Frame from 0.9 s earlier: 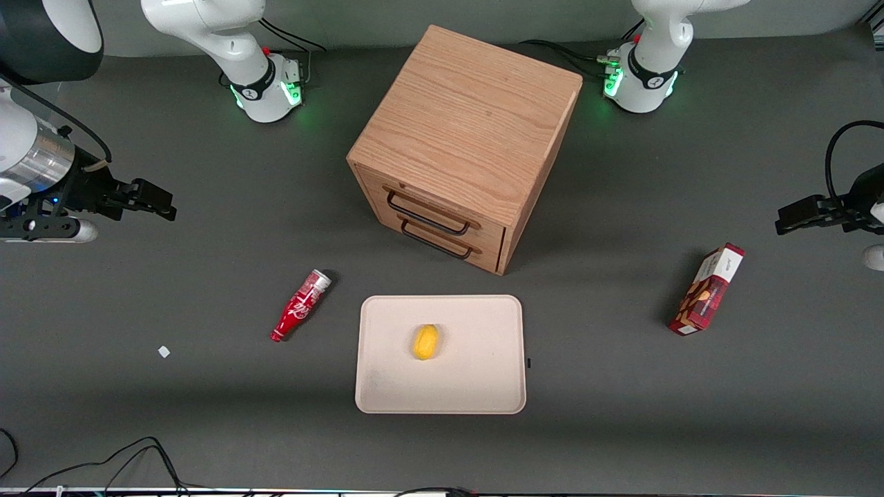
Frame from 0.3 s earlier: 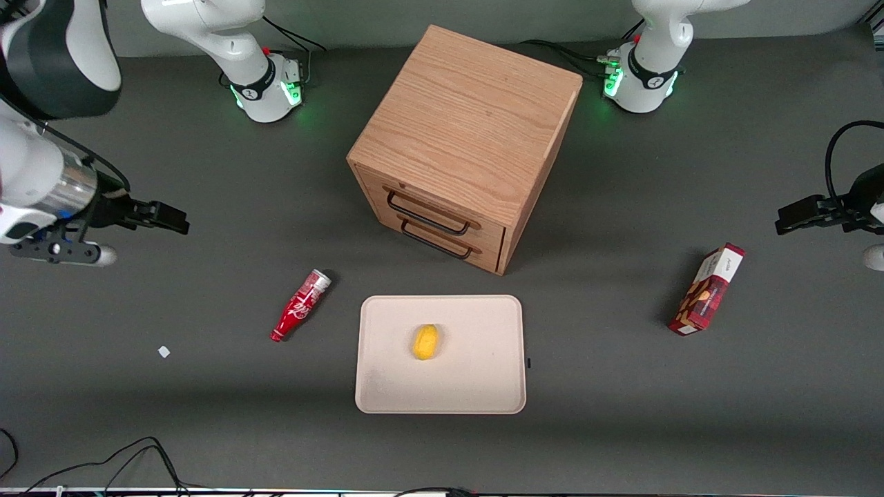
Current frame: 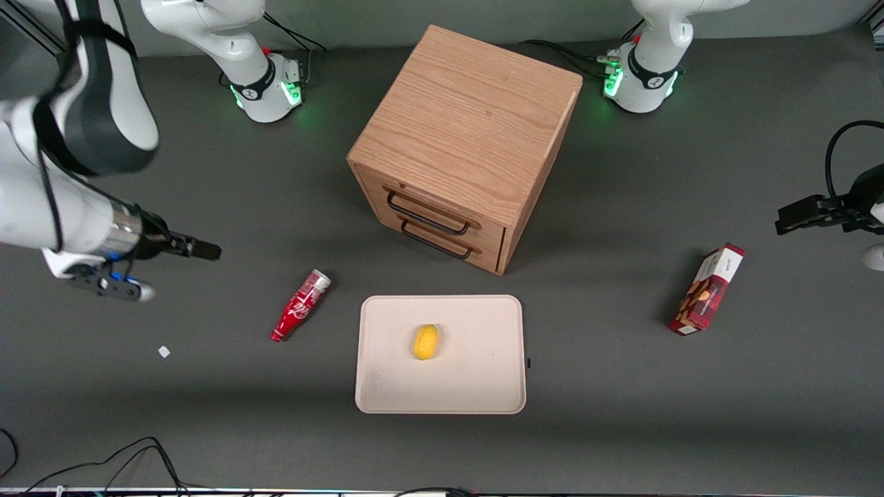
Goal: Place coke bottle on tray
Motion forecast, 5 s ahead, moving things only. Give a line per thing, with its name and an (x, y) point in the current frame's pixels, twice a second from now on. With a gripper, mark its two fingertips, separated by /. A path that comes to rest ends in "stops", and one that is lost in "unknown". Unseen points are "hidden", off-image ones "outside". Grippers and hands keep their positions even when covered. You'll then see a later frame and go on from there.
red coke bottle: (301, 305) (301, 305) (301, 305) (301, 305) (301, 305) (304, 306) (304, 306) (293, 304) (295, 310) (300, 317) (305, 323)
gripper: (176, 244)/(217, 254) (254, 280)/(288, 298) (278, 283)/(308, 302) (289, 290)/(316, 309) (296, 291)/(323, 310) (301, 294)/(321, 308) (304, 296)/(319, 307) (296, 294)/(312, 306) (253, 262)/(272, 274) (226, 249)/(247, 261) (290, 303)/(311, 312)

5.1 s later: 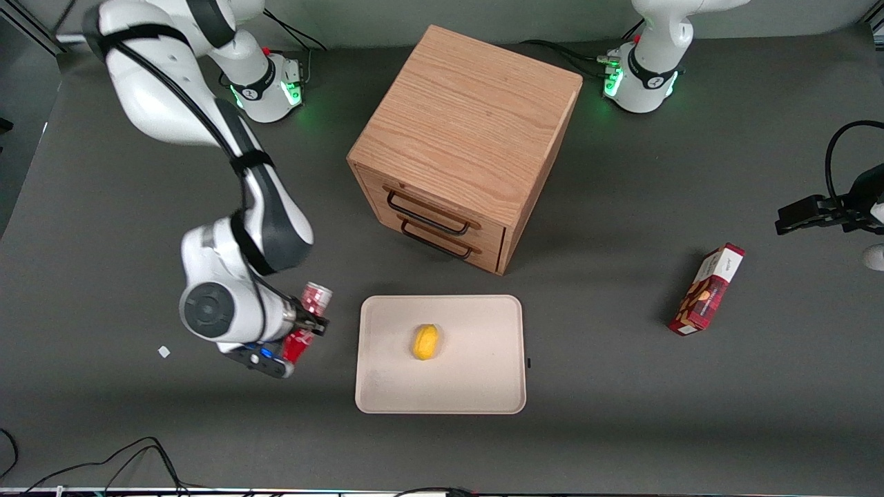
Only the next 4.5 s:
red coke bottle: (305, 324) (332, 339) (360, 353) (371, 358) (375, 358) (377, 358) (380, 358) stops
gripper: (300, 313)/(321, 322) (347, 341)/(368, 343) (356, 347)/(377, 348) (362, 347)/(383, 348) (351, 349)/(388, 349) (351, 349)/(388, 350) (351, 349)/(388, 350) (346, 349)/(384, 349) (302, 322)/(343, 325) (213, 268)/(257, 268)

